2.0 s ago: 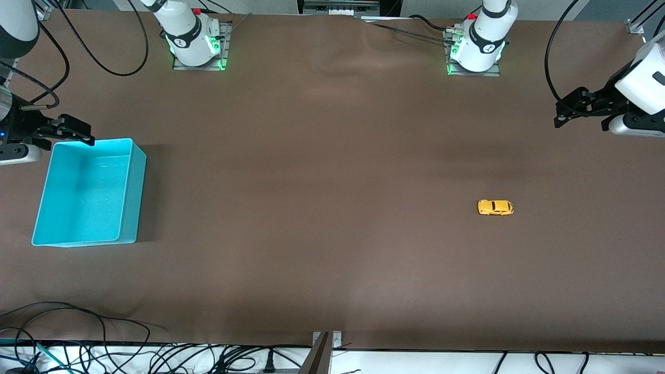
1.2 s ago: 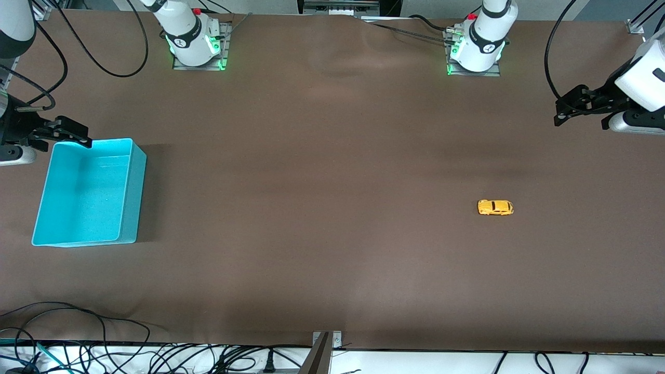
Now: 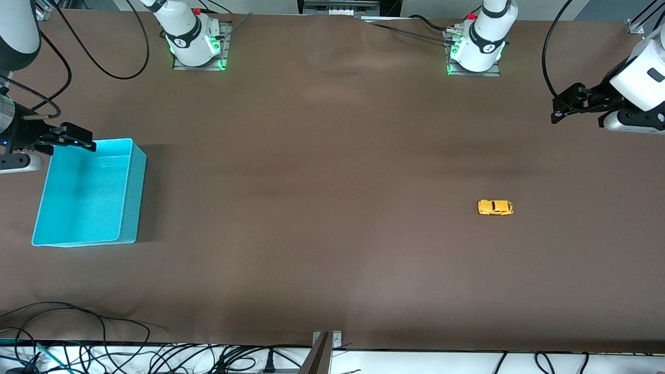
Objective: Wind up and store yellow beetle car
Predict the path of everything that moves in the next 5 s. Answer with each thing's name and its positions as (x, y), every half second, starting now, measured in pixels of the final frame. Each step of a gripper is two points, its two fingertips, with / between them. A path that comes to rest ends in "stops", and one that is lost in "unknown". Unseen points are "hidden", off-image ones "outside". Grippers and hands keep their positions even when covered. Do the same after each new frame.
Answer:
robot's left gripper: (555, 119)/(598, 122) (555, 119)/(598, 122) (555, 119)/(598, 122) (554, 121)/(596, 124) (550, 125)/(592, 128) (543, 134)/(584, 139) (530, 152)/(566, 168) (517, 171)/(542, 195) (504, 181)/(518, 208) (500, 187)/(507, 214) (499, 193)/(504, 219)
robot's right gripper: (55, 151)/(93, 148) (56, 152)/(94, 148) (54, 152)/(92, 148) (53, 151)/(91, 148) (54, 152)/(92, 149) (57, 154)/(95, 151) (68, 159)/(105, 155) (74, 163)/(110, 158) (80, 163)/(116, 158) stops

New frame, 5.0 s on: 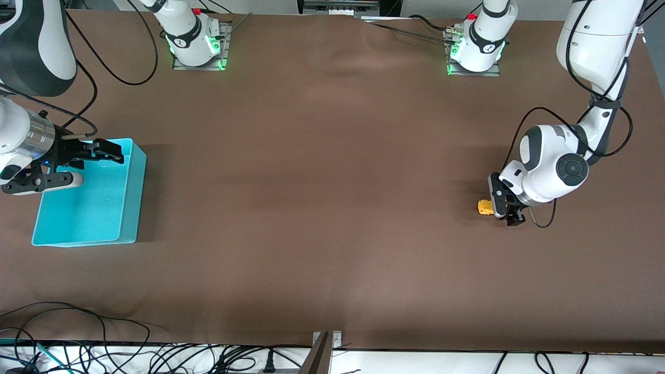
yellow toy beetle car: (496, 208) (493, 207) (489, 207) (496, 207) (516, 208) (544, 208) (556, 209) (550, 209) (497, 206) (363, 200) (252, 195)
robot's left gripper: (499, 193)/(504, 218) (496, 201)/(498, 213) (490, 201)/(492, 214) (493, 201)/(494, 214) (521, 201)/(523, 214) (547, 203)/(549, 215) (561, 204)/(563, 216) (561, 201)/(563, 217) (571, 191)/(572, 219) (576, 188)/(578, 217) (580, 182)/(583, 213)

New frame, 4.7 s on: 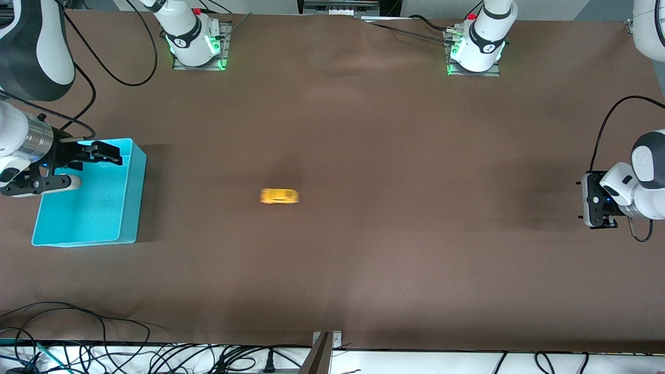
yellow toy beetle car: (279, 196) (226, 194) (173, 191) stops
robot's left gripper: (581, 185)/(583, 215) (580, 178)/(585, 209) (577, 168)/(590, 199) (564, 158)/(590, 185) (550, 137)/(589, 153) (555, 119)/(598, 124) (541, 111)/(584, 116) (535, 111)/(578, 116) stops
robot's right gripper: (83, 166)/(119, 161) (82, 166)/(118, 161) (108, 169)/(143, 157) (119, 178)/(151, 156) (131, 191)/(146, 160) (143, 197)/(150, 166) (162, 190)/(166, 162) (165, 194)/(166, 166) (168, 199)/(170, 173) (172, 201)/(173, 175) (175, 201)/(175, 175)

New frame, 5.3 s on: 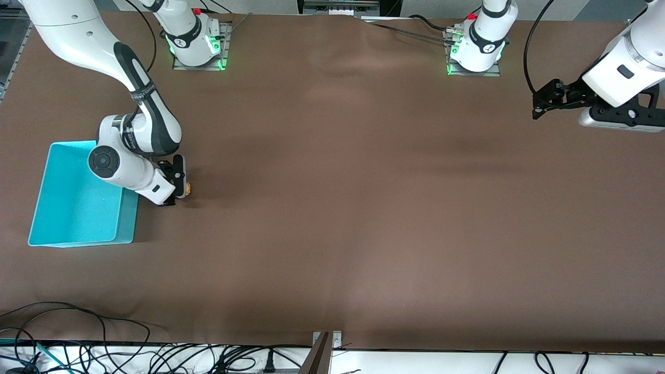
yellow toy beetle car: (173, 190) (172, 193) (159, 198) (134, 198) (100, 189) (98, 184) (96, 180) (95, 178) (101, 182) stops
robot's right gripper: (177, 197)/(177, 179) (175, 199)/(175, 186) (171, 209)/(171, 195) (135, 207)/(135, 190) (103, 197)/(102, 181) (99, 190)/(96, 175) (97, 186)/(95, 172) (100, 186)/(98, 172) (102, 188)/(99, 170) (93, 194)/(89, 167) (73, 189)/(80, 159)

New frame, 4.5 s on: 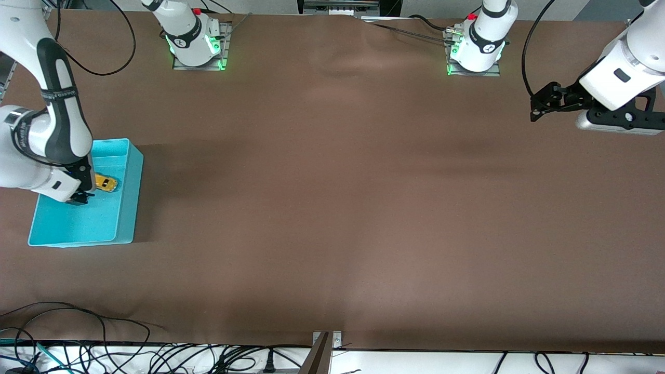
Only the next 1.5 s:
robot's right gripper: (91, 194)/(87, 167) (72, 189)/(80, 159) (79, 188)/(104, 162) (90, 174)/(122, 159)

